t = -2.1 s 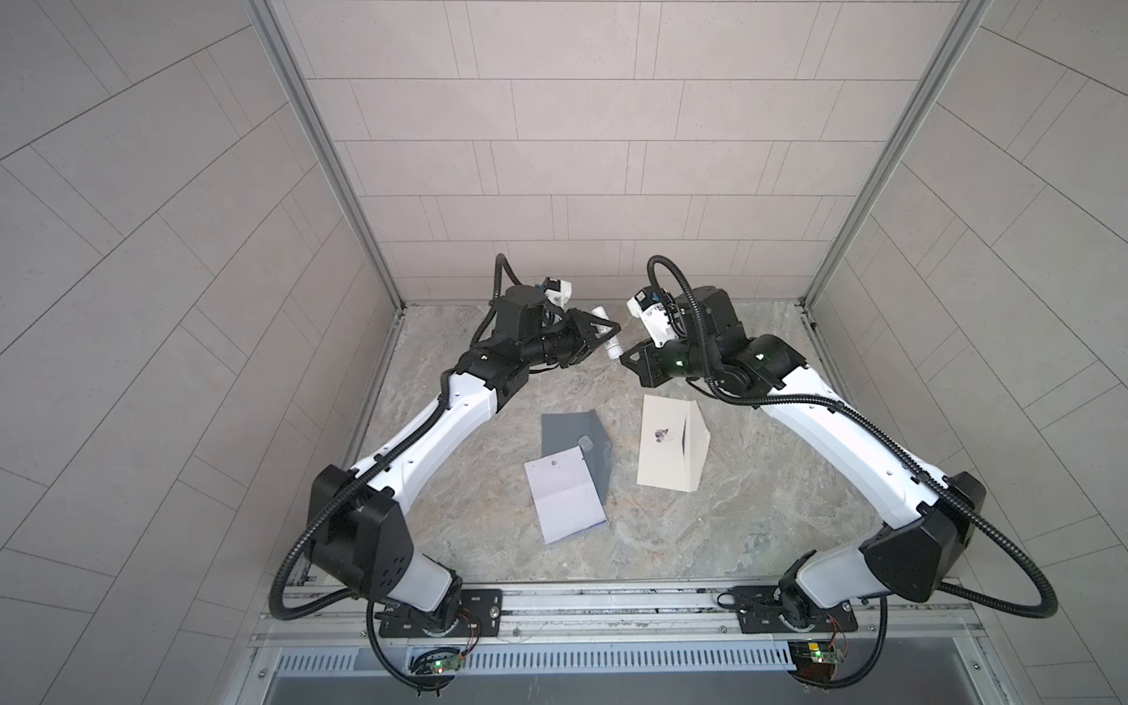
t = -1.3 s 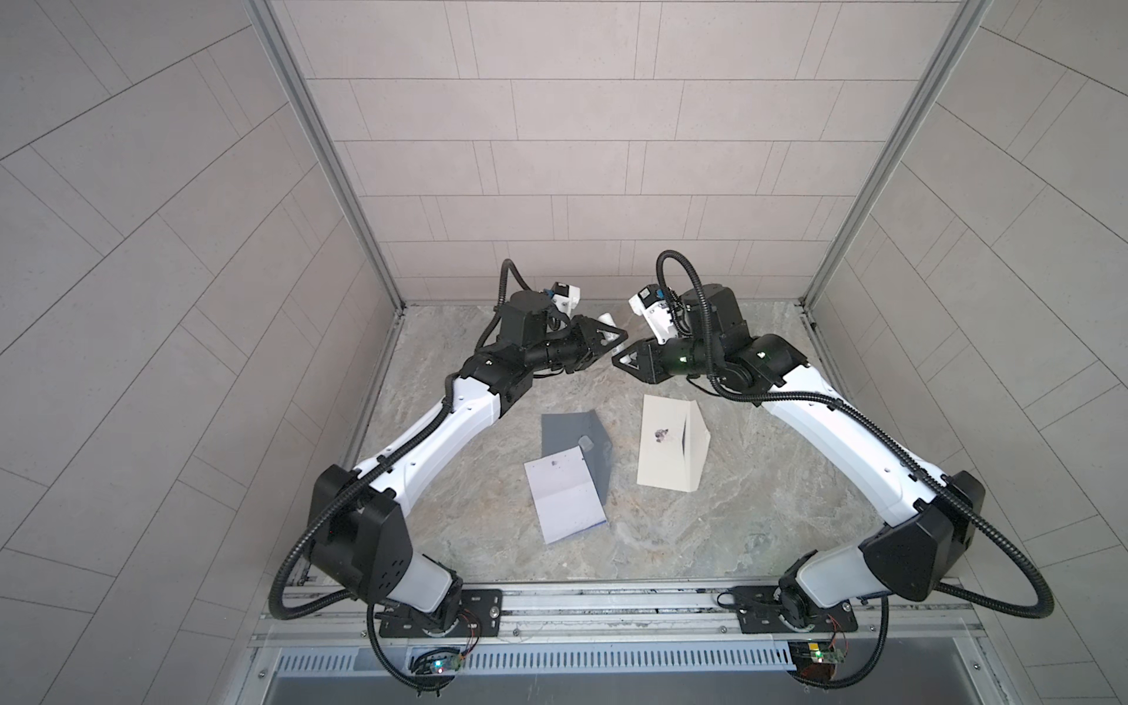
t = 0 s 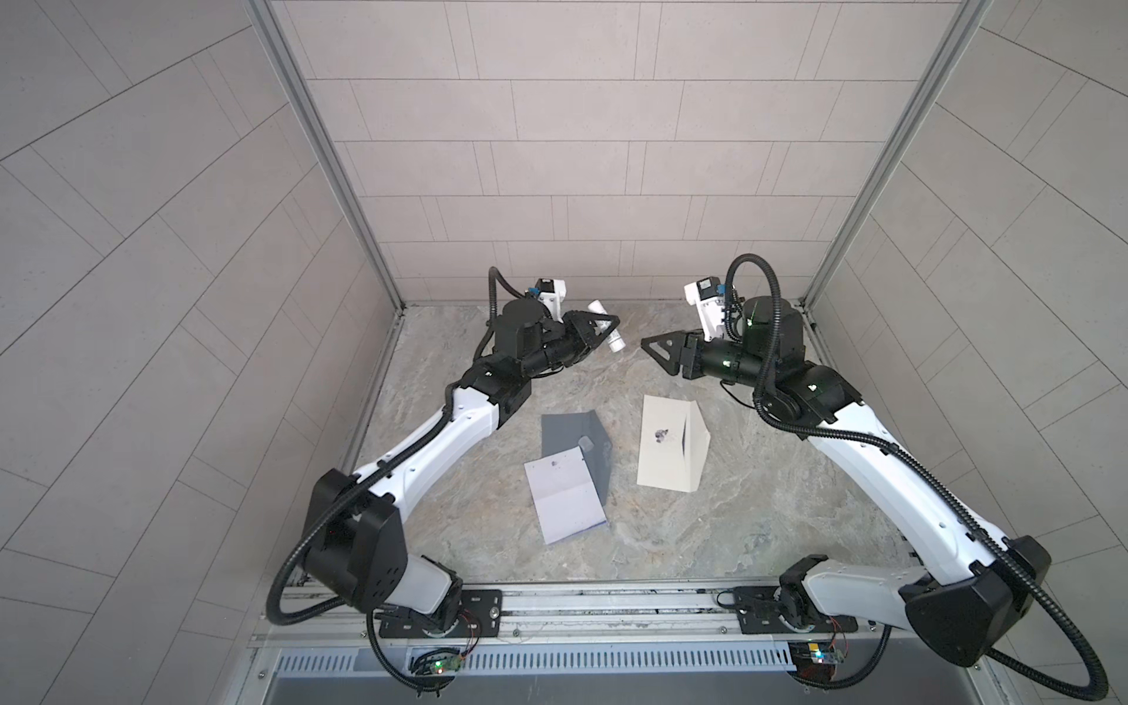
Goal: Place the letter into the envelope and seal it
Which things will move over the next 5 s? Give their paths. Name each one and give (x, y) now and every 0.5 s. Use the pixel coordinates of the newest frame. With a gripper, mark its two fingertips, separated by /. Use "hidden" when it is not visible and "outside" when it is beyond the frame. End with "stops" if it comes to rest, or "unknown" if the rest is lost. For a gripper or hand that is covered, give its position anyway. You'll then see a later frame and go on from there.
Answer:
white glue stick: (606, 326) (611, 332) (615, 336) (619, 337) (624, 335) (680, 380) (677, 429) stops
left gripper: (620, 317)/(615, 324) (625, 325)/(618, 339) (629, 326)/(621, 345) (633, 324)/(624, 344) (631, 319)/(629, 347) (604, 340)/(619, 363) (627, 384)/(632, 409) (641, 391)/(645, 418) (650, 411)/(656, 435) (659, 421)/(665, 439) (647, 435)/(650, 444)
right gripper: (640, 340)/(643, 347) (630, 344)/(635, 354) (624, 343)/(629, 354) (620, 340)/(626, 351) (631, 338)/(636, 349) (677, 377)/(682, 388) (671, 434)/(682, 434) stops

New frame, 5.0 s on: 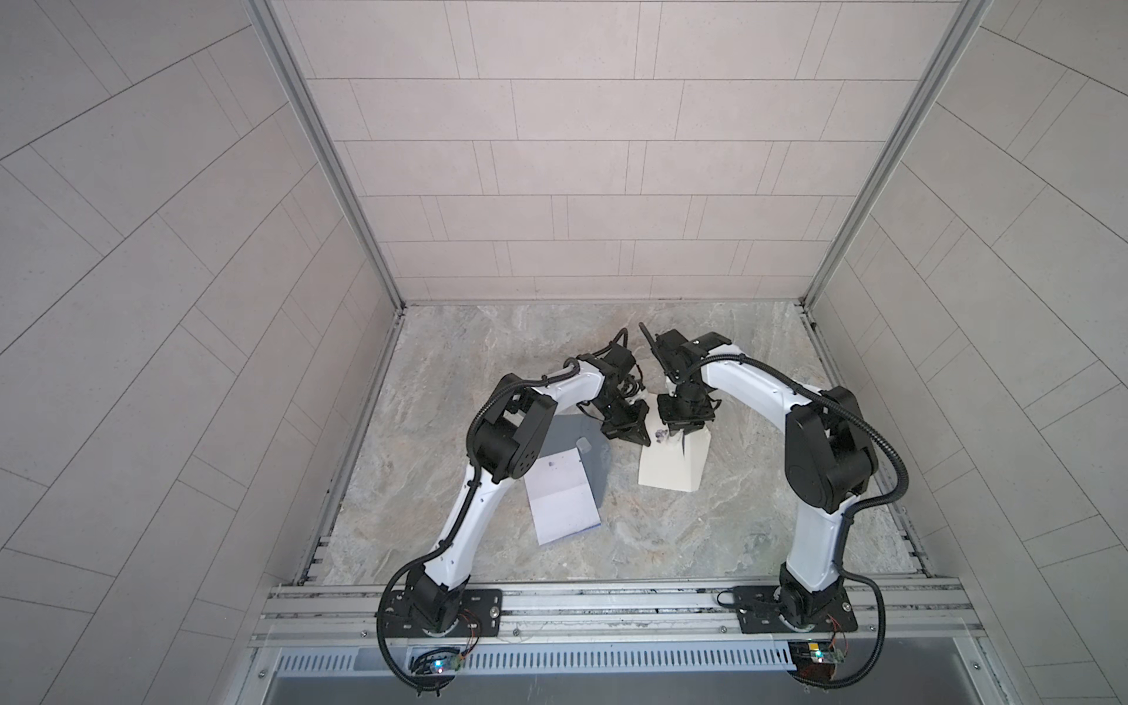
white glue stick: (677, 430) (680, 429) (678, 428) (676, 427) (673, 427) (680, 428) hidden hidden hidden (714, 451) (715, 451)
right gripper: (670, 434)/(682, 434) (673, 426)/(685, 428) (671, 425)/(684, 427) (669, 425)/(681, 427) (666, 425)/(679, 427) (674, 424)/(685, 425) (697, 404)/(704, 410) (713, 420)/(718, 430) (714, 447)/(718, 458) (710, 453)/(715, 464) (703, 428)/(710, 440)

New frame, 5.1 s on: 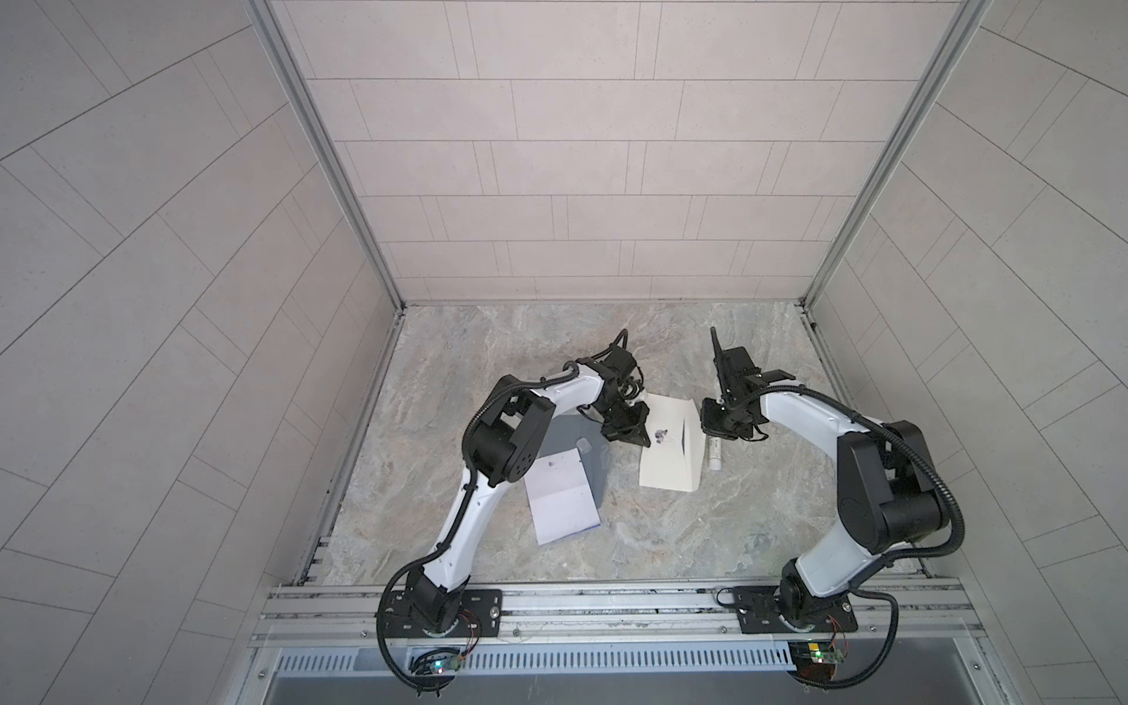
right gripper: (702, 423)/(708, 435) (675, 430)/(680, 439) (663, 430)/(670, 439) (659, 432)/(667, 440) (656, 434)/(664, 441) (652, 435)/(661, 442) (652, 435)/(661, 442) (659, 432)/(666, 439) (659, 434)/(666, 441) stops

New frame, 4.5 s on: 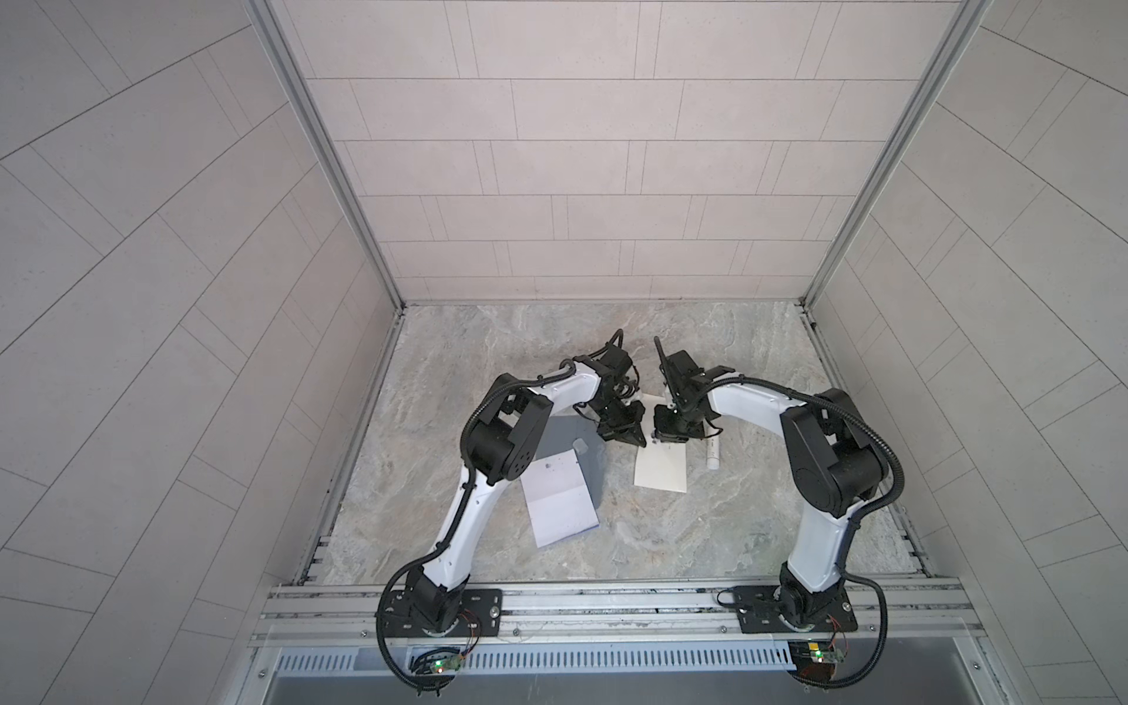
gray envelope: (571, 462) (571, 462) (571, 462) (571, 462) (571, 462) (571, 462) (571, 462) (571, 462) (573, 460) (589, 448) (592, 446)
pale lilac letter: (557, 499) (557, 499) (557, 499) (557, 499) (557, 499) (557, 499) (557, 499) (557, 499) (560, 497) (579, 485) (585, 483)
left gripper: (643, 439)/(647, 446) (643, 439)/(647, 446) (643, 439)/(647, 446) (643, 439)/(647, 446) (644, 439)/(647, 446) (646, 437)/(646, 444) (634, 405)/(617, 414) (592, 397)/(572, 410) (553, 436)/(530, 453) (553, 440)/(529, 457) (563, 459)/(536, 474)
right gripper: (652, 435)/(661, 442) (651, 435)/(659, 442) (660, 430)/(667, 437) (652, 432)/(661, 439) (653, 433)/(661, 440) (656, 431)/(663, 438) (645, 419)/(655, 430) (610, 438)/(621, 452) (600, 446)/(607, 458) (623, 433)/(630, 442) (613, 439)/(625, 450)

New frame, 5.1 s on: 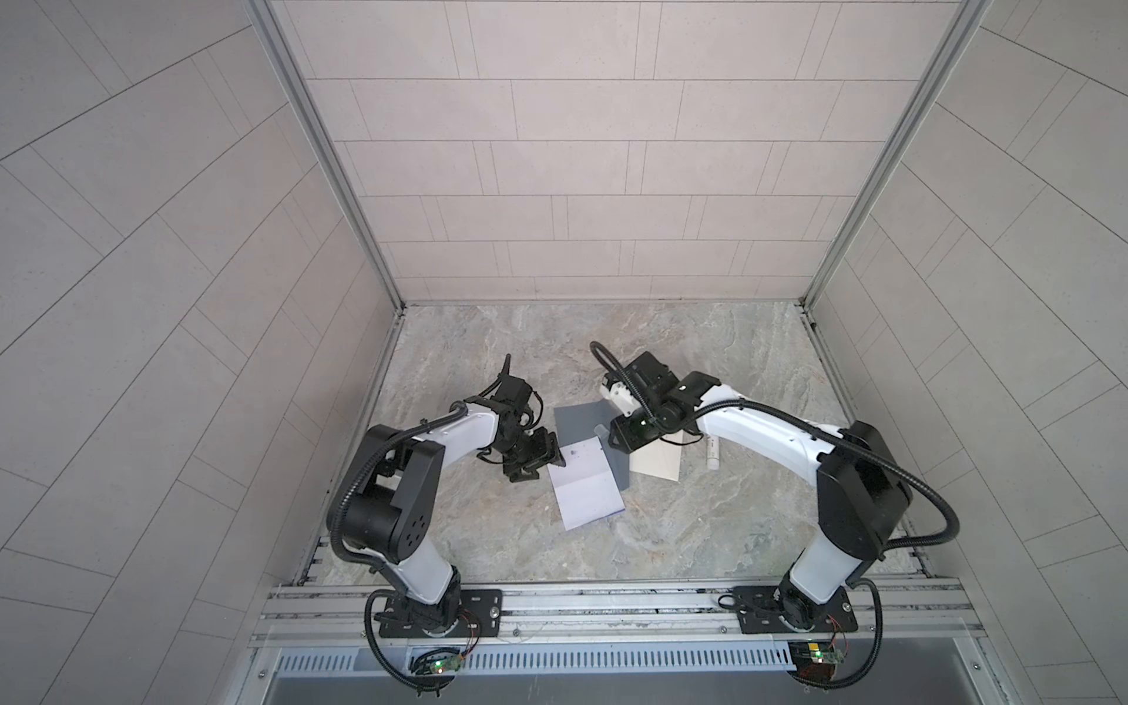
pale lilac letter: (585, 483) (585, 483) (585, 479) (585, 449) (584, 419) (583, 390) (581, 382) (581, 379) (583, 382) (580, 384) (590, 380)
left gripper: (566, 464)/(538, 478) (569, 460)/(545, 476) (569, 471)/(555, 481) (570, 446)/(560, 455) (572, 422)/(566, 429) (573, 398)/(571, 404) (575, 396)/(573, 401) (577, 394)/(576, 400) (580, 393)/(578, 398) (582, 395)/(580, 400) (591, 389)/(590, 400)
right gripper: (610, 441)/(622, 453) (603, 476)/(610, 488) (601, 476)/(606, 485) (600, 451)/(605, 459) (599, 425)/(603, 433) (598, 400)/(601, 407) (603, 385)/(607, 393) (604, 375)/(608, 383) (599, 375)/(603, 381) (596, 367)/(599, 372) (610, 370)/(613, 375)

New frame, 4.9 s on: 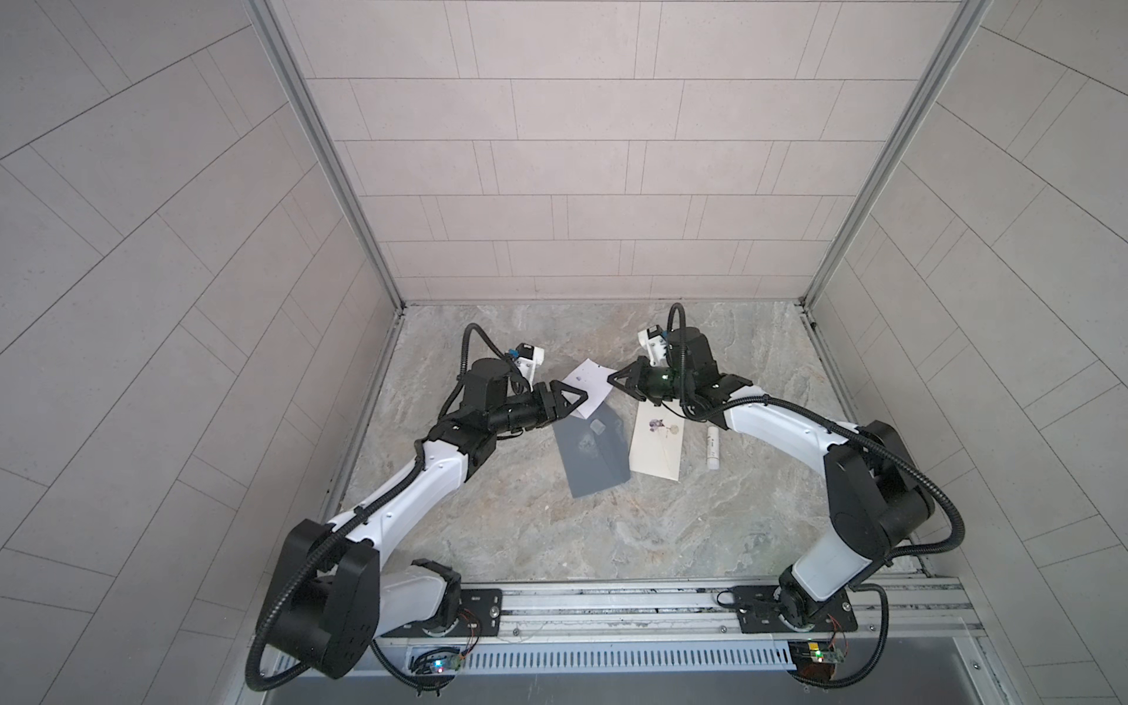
pale lilac letter: (587, 388) (605, 351) (608, 344) (619, 351) (622, 423) (624, 453) (626, 451) (627, 437) (631, 427) (621, 432) (613, 437)
left gripper: (587, 391)/(585, 402) (606, 381)/(607, 390) (608, 370)/(607, 376) (606, 368)/(604, 374) (599, 430)/(598, 435) (596, 455)/(594, 460) (592, 453)/(590, 461) (580, 440)/(580, 450) (567, 441)/(567, 454) stops
right gripper: (606, 377)/(610, 382) (625, 342)/(627, 347) (629, 335)/(631, 340) (634, 352)/(636, 360) (641, 391)/(645, 398) (617, 439)/(620, 446) (618, 436)/(620, 442) (622, 424)/(627, 433) (624, 416)/(628, 425) (619, 420)/(623, 429) (613, 426)/(616, 435)

